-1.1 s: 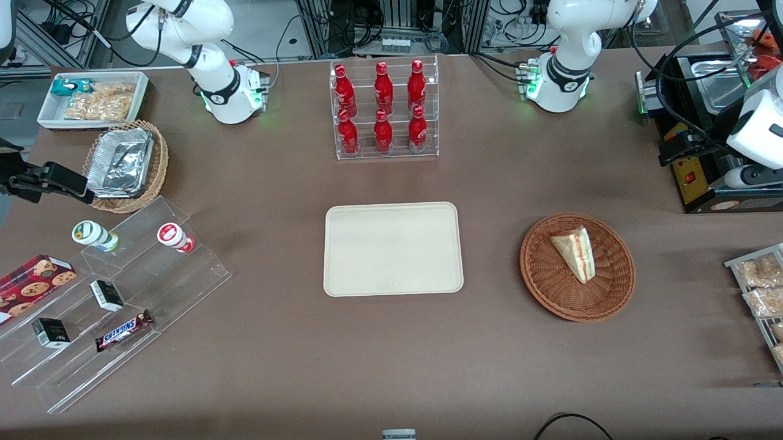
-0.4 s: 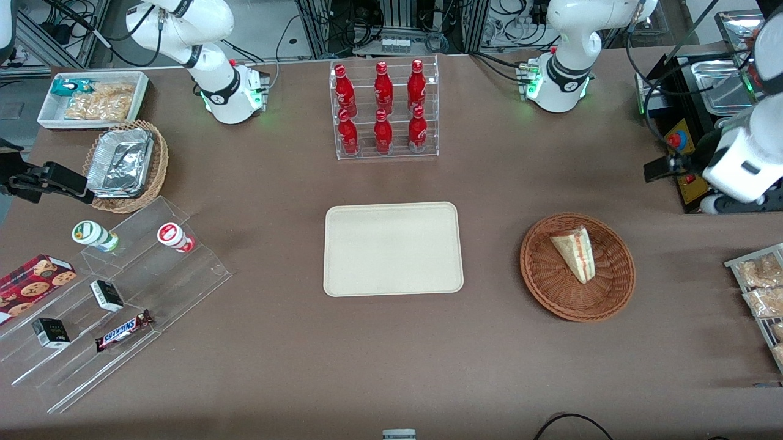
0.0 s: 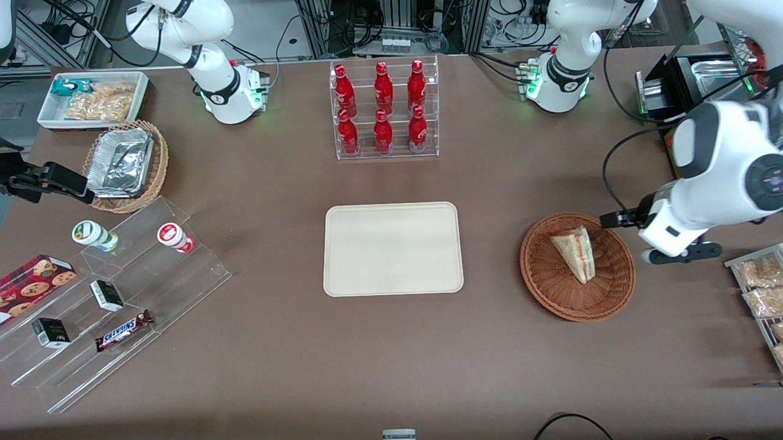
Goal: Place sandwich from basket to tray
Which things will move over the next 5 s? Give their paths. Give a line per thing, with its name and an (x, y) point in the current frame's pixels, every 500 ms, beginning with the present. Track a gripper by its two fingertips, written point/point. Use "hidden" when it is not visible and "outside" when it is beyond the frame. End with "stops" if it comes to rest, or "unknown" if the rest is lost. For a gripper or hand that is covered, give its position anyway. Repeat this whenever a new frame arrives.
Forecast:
wrapped triangular sandwich: (575, 253) (575, 253) (575, 253) (576, 257) (572, 263) (532, 261) (443, 248) (401, 248) (390, 245) stops
gripper: (607, 224)/(647, 218) (570, 238)/(601, 224) (556, 246)/(585, 231) (561, 243)/(575, 236) (571, 250)/(576, 248) (527, 240)/(533, 239) (428, 222)/(434, 221) (393, 227)/(398, 226) (380, 227)/(392, 226) (372, 233)/(403, 227) (398, 258)/(431, 249)

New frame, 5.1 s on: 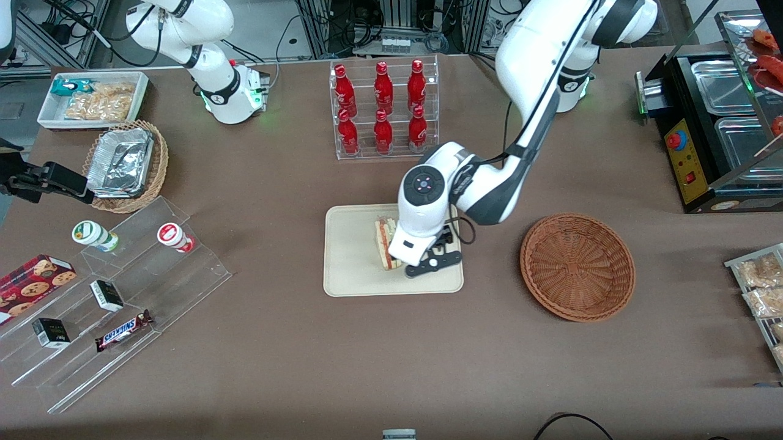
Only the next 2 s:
gripper: (405, 259)/(438, 249) (507, 278)/(544, 261) (614, 249)/(657, 236) (654, 208)/(701, 197) (672, 171)/(721, 161)

